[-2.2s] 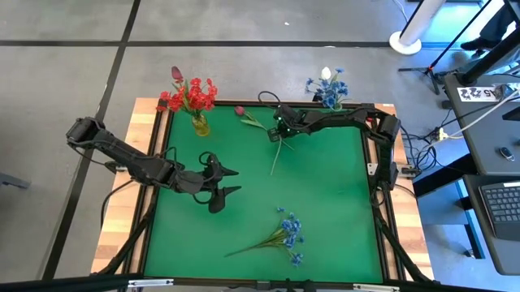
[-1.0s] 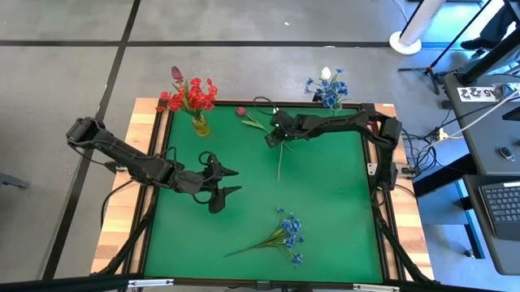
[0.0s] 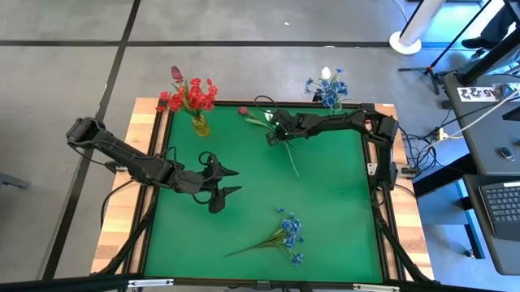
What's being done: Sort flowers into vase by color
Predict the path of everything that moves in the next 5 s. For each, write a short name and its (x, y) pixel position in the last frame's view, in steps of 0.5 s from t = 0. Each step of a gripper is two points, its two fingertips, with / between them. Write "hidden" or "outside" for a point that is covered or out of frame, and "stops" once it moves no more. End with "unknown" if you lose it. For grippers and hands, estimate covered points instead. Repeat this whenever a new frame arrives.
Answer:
white tulip: (282, 141) (281, 142) (278, 141) (275, 136) (280, 118) (332, 101) (362, 80) (362, 70) (354, 68) (345, 67) (343, 68)
robot's left gripper: (238, 175)/(241, 187) (238, 175)/(241, 187) (238, 175)/(241, 187) (238, 175)/(240, 187) (237, 177)/(239, 189) (237, 177)/(239, 190) (240, 172)/(242, 185) (241, 163)/(244, 176) (241, 159)/(245, 172) stops
robot's right gripper: (278, 135)/(279, 135) (275, 135)/(276, 135) (279, 136)/(280, 135) (266, 131)/(266, 131) (275, 111)/(275, 111) (330, 97)/(330, 97) (361, 70)/(361, 70) (366, 56)/(367, 56) (348, 54)/(348, 54) (345, 60)/(345, 60) (347, 63)/(347, 63)

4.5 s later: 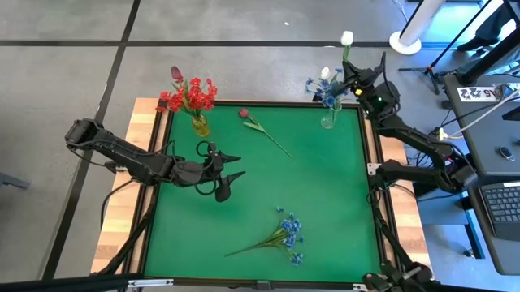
white tulip: (345, 67) (343, 68) (342, 69) (341, 73) (341, 80) (342, 88) (345, 94) (347, 97) (349, 89) stops
robot's left gripper: (241, 159)/(245, 172) (240, 158)/(245, 171) (240, 155)/(245, 168) (240, 155)/(245, 168) (240, 155)/(245, 168) (240, 155)/(245, 168) (240, 155)/(245, 168) (240, 155)/(245, 168) (245, 172)/(245, 186) (245, 206)/(243, 218) (259, 222)/(258, 235)
robot's right gripper: (345, 60)/(345, 60) (347, 63)/(347, 63) (347, 62)/(347, 62) (340, 64)/(341, 64) (341, 67)/(347, 64) (348, 71)/(355, 68) (348, 79)/(361, 73) (351, 87)/(366, 78) (362, 99)/(372, 87) (371, 117)/(374, 102) (358, 112)/(360, 98)

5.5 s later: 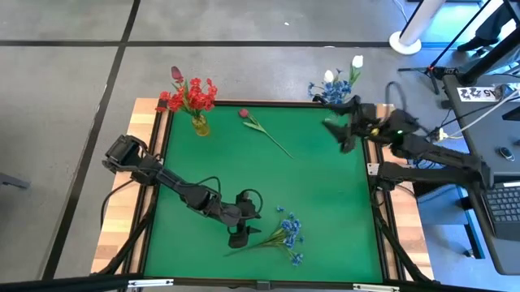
blue flower bunch: (275, 239) (275, 239) (275, 239) (274, 239) (275, 239) (272, 226) (272, 225) (272, 225) (272, 224) (273, 216) (273, 196)
robot's left gripper: (260, 219)/(259, 232) (258, 231)/(257, 243) (263, 234)/(262, 247) (263, 243)/(261, 256) (263, 237)/(262, 249) (260, 224)/(260, 231) (261, 212)/(261, 212) (261, 225)/(261, 231) (262, 218)/(262, 229) (263, 216)/(263, 217) (265, 201)/(265, 201)
robot's right gripper: (324, 121)/(326, 105) (311, 133)/(316, 115) (310, 132)/(315, 115) (310, 131)/(316, 114) (310, 131)/(316, 114) (310, 131)/(315, 115) (330, 126)/(334, 109) (326, 131)/(331, 114) (318, 134)/(323, 117) stops

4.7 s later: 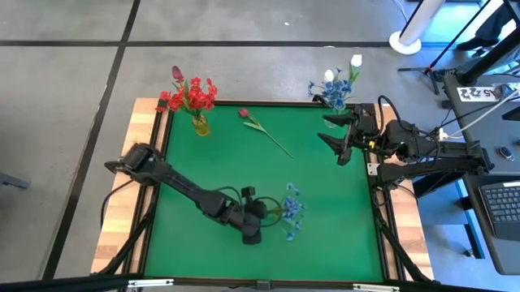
blue flower bunch: (274, 213) (272, 186) (252, 152) (249, 137) (257, 134) (268, 134) (279, 135) (282, 134) (284, 133) (290, 134) (310, 125)
robot's left gripper: (266, 213)/(266, 214) (260, 191)/(260, 191) (249, 167)/(249, 167) (249, 145)/(249, 146) (259, 147)/(259, 148) (278, 143)/(278, 143) (273, 141)/(273, 142) (273, 142)/(273, 143) (276, 143)/(276, 144) (277, 143)/(277, 145) (274, 143)/(273, 156)
robot's right gripper: (318, 134)/(323, 117) (324, 134)/(328, 117) (303, 146)/(304, 129) (276, 154)/(275, 136) (270, 154)/(269, 137) (269, 158)/(268, 141) (267, 162)/(266, 145) (270, 156)/(269, 139) (270, 152)/(269, 140) (270, 148)/(269, 148) (283, 137)/(283, 137)

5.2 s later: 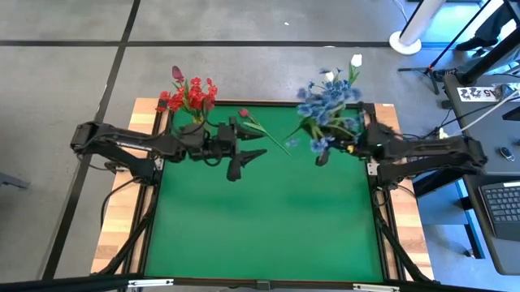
blue flower bunch: (322, 118) (348, 91) (362, 70) (358, 67) (352, 73) (349, 81) (350, 86) (351, 89) (353, 93) stops
robot's left gripper: (264, 137)/(265, 152) (254, 136)/(256, 150) (254, 135)/(255, 149) (253, 137)/(253, 150) stops
robot's right gripper: (299, 125)/(299, 125) (337, 104)/(337, 104) (361, 76)/(361, 76) (358, 73)/(358, 73) (350, 82)/(350, 82) (348, 91)/(348, 91) (346, 97)/(347, 96) (340, 102)/(351, 99) (339, 109)/(354, 104) (340, 121)/(354, 114) (341, 118)/(353, 110)

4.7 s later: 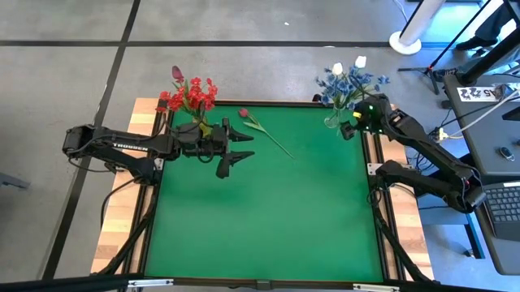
red tulip: (263, 131) (263, 131) (263, 131) (263, 131) (263, 131) (263, 131) (263, 131) (264, 131) (265, 129) (262, 128) (255, 122)
robot's left gripper: (253, 140)/(253, 153) (253, 141)/(253, 154) (251, 139)/(253, 151) (245, 136)/(249, 147) (247, 147)/(249, 159) (241, 153)/(242, 164) (241, 153)/(242, 165) (241, 154)/(242, 164) (241, 153)/(242, 164) (238, 150)/(239, 161) (232, 147)/(233, 158)
robot's right gripper: (341, 124)/(355, 116) (344, 117)/(355, 108) (348, 117)/(350, 105) (319, 117)/(321, 100) (274, 135)/(280, 117) (269, 143)/(276, 127) (272, 141)/(282, 129) (276, 141)/(284, 131) (281, 141)/(284, 137) (282, 144)/(282, 143) (274, 135)/(274, 135)

